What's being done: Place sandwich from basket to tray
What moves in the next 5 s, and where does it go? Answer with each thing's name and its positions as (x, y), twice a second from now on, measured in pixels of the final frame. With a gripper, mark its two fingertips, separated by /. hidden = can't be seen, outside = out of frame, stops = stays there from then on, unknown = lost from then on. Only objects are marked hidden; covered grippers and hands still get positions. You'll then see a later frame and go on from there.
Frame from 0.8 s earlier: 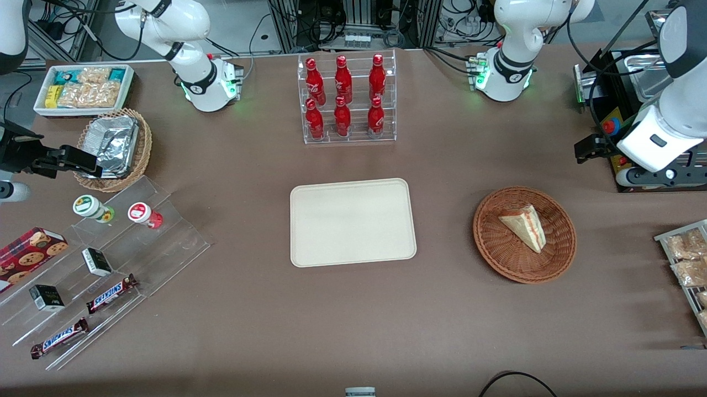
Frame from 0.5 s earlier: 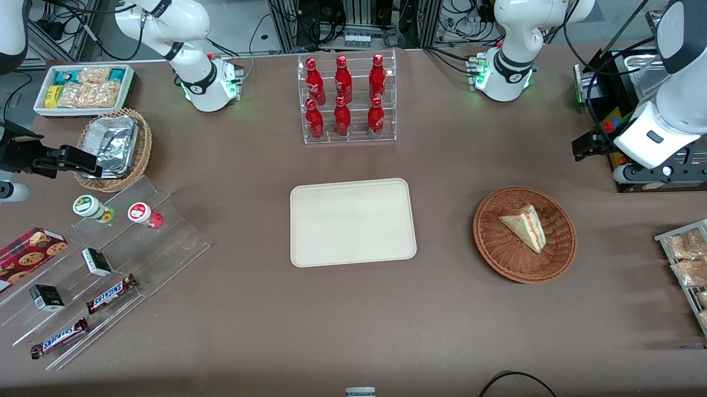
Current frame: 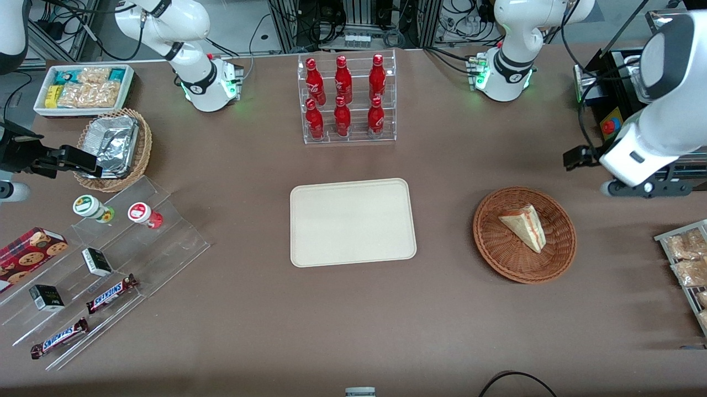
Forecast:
triangular sandwich: (526, 226) (526, 226) (526, 226) (526, 226) (526, 226) (526, 226) (525, 226) (515, 223) (485, 215) (441, 216) (397, 217)
gripper: (570, 166)/(613, 166) (550, 188)/(587, 187) (538, 202)/(570, 195) (526, 218)/(550, 200) (521, 225)/(540, 205) (516, 228)/(535, 208) (515, 227)/(528, 213) (515, 215)/(522, 209) (481, 202)/(486, 199) (423, 193)/(428, 191) (382, 195)/(387, 194)

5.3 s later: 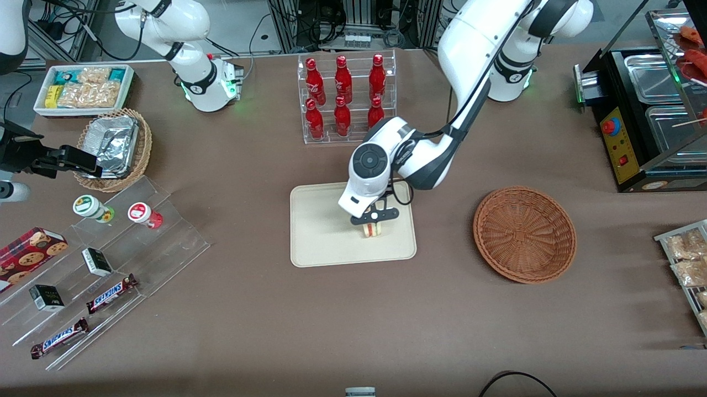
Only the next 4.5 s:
triangular sandwich: (370, 217) (360, 223) stops
gripper: (366, 201)/(371, 200) (356, 209)/(361, 208) (355, 209)/(360, 209) (349, 212)/(362, 210) (338, 209)/(368, 204) (370, 198)/(404, 198) (434, 206)/(470, 207) (481, 196)/(519, 195) (530, 165)/(569, 165) (585, 145)/(629, 144)

